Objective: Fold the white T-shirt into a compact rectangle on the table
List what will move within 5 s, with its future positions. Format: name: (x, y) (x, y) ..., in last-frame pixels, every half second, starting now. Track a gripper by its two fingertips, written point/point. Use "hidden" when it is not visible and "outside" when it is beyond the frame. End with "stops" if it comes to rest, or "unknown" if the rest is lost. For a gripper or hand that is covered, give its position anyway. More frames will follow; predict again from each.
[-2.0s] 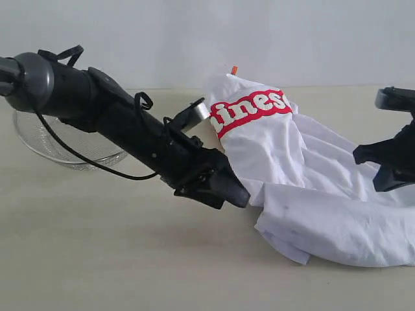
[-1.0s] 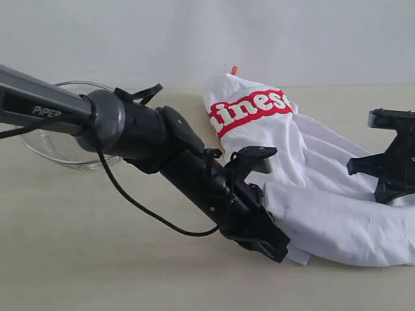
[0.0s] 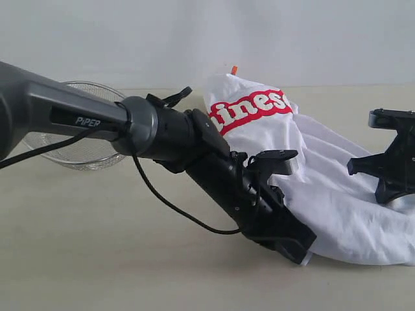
white T-shirt: (311, 183) (312, 183) (310, 181) (307, 189) (309, 191) (311, 192) (313, 193) (312, 193) (311, 195) (296, 198) (308, 207)
robot's left gripper: (305, 260)/(307, 262) (303, 250)/(305, 252) (259, 245)/(261, 247) (182, 241)/(184, 242) (171, 211)/(172, 213) (192, 171)/(194, 171) (157, 156)/(159, 156) (136, 137)/(138, 137) (141, 134)/(143, 133) (141, 137)/(143, 137) (139, 138)/(141, 138)
robot's right gripper: (381, 200)/(381, 200) (381, 200)/(381, 200) (385, 200)/(385, 200) (407, 221)/(407, 221) (388, 217)/(389, 217) (338, 163)/(338, 163) (241, 119)/(268, 113) (233, 143)/(256, 128) (246, 146)/(249, 144) (188, 164)/(190, 163) (244, 98)/(248, 97)

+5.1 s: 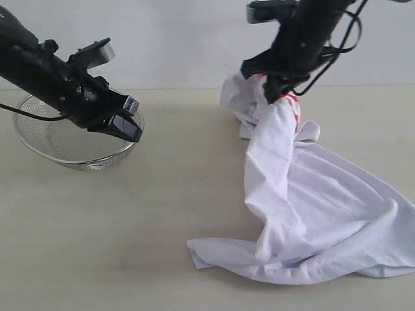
white T-shirt: (313, 209) (336, 209) (347, 210) (350, 210) (350, 210) (350, 210) (350, 210) (350, 210) (349, 207) (347, 202) (345, 198)
robot's left gripper: (139, 138)/(141, 138) (147, 138)/(148, 138) (182, 152)/(184, 152) (212, 105)/(214, 105) (270, 126)/(271, 125) (287, 114)/(296, 115) (287, 129)/(315, 127) (305, 137)/(328, 132) (314, 132)/(330, 129) (330, 129)/(332, 129) (351, 57)/(354, 57)
robot's right gripper: (271, 98)/(274, 97) (374, 158)/(378, 159) (389, 183)/outside outside (387, 236)/(389, 236) (394, 251)/(396, 251) (393, 247)/(395, 248) stops

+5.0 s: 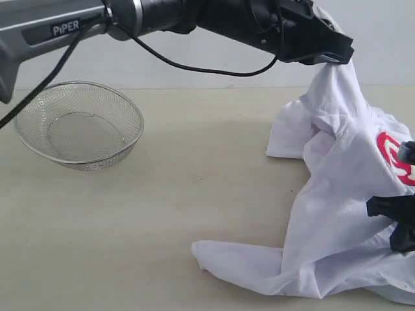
white T-shirt: (345, 198) (320, 197) (296, 195) (286, 195) (283, 194) stops
robot's left gripper: (351, 57)/(354, 57) (312, 96)/(314, 97) (155, 72)/(157, 73) (151, 53)/(153, 54) (135, 57)/(148, 58) (133, 39)/(150, 38) (129, 1)/(131, 1) (142, 33)/(144, 33) (174, 121)/(175, 121) (137, 157)/(139, 157) (121, 175)/(123, 175)
robot's right gripper: (392, 245)/(394, 246) (392, 246)/(394, 246) (385, 245)/(387, 245) (383, 247)/(385, 248) (384, 246)/(386, 246) (384, 246)/(386, 246) (384, 246)/(385, 246) (384, 244)/(386, 244) (336, 226)/(337, 226) (313, 203)/(314, 202) (280, 223)/(281, 223)

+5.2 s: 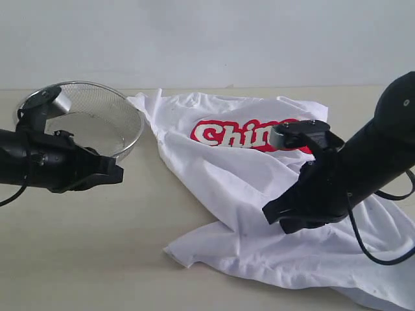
white T-shirt: (281, 194) (281, 194) (281, 194) (281, 195) (286, 201) (293, 207) stops
robot's left gripper: (120, 176)/(122, 176) (123, 167)/(125, 167) (134, 165)/(136, 165) (152, 192)/(154, 192) (161, 198)/(163, 198) (187, 222)/(189, 222) (203, 212)/(206, 212) (215, 220)/(217, 220) (192, 207)/(194, 207) (166, 177)/(168, 177) (168, 170)/(170, 170)
robot's right gripper: (283, 227)/(283, 227) (303, 244)/(303, 244) (321, 249)/(321, 249) (348, 287)/(348, 287) outside outside (368, 246)/(368, 246) (352, 242)/(352, 242) (278, 221)/(282, 218) (240, 230)/(267, 207) (235, 245)/(261, 224)

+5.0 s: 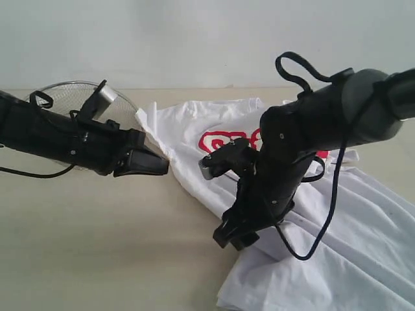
white T-shirt: (293, 207) (299, 202) (315, 188) (320, 187) stops
robot's left gripper: (168, 170)/(170, 170) (171, 170)/(172, 169) (185, 177)/(187, 177) (222, 199)/(224, 199) (219, 204)/(221, 204) (203, 193)/(205, 193) (204, 193)/(205, 193) (207, 192)/(208, 192) (235, 201)/(236, 201) (250, 212)/(265, 204) (274, 209)/(297, 177)
robot's right gripper: (235, 245)/(261, 224) (259, 220)/(260, 220) (363, 195)/(364, 194) (360, 206)/(393, 203) (308, 181)/(338, 179) (298, 204)/(339, 184) (315, 221)/(319, 219) (323, 176)/(323, 175) (342, 250)/(342, 250) (326, 233)/(326, 233) (318, 224)/(318, 224)

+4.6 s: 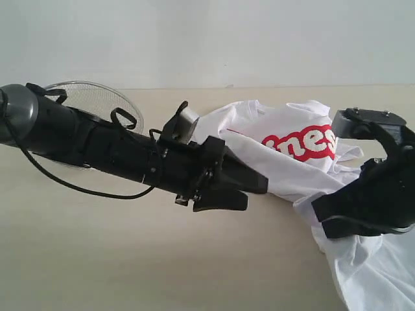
robot's left gripper: (252, 206)/(272, 189) (276, 211)/(298, 180) (261, 190)/(277, 159) (260, 188)/(276, 161) (258, 186)/(273, 164) (314, 192)/(334, 172) (365, 209)/(390, 187) (375, 217)/(401, 191) (377, 219)/(402, 191) (377, 219)/(402, 191) (370, 199)/(396, 171)
robot's right gripper: (325, 230)/(325, 230) (316, 224)/(316, 224) (387, 225)/(388, 225) (380, 258)/outside (414, 224)/outside outside outside outside outside outside outside

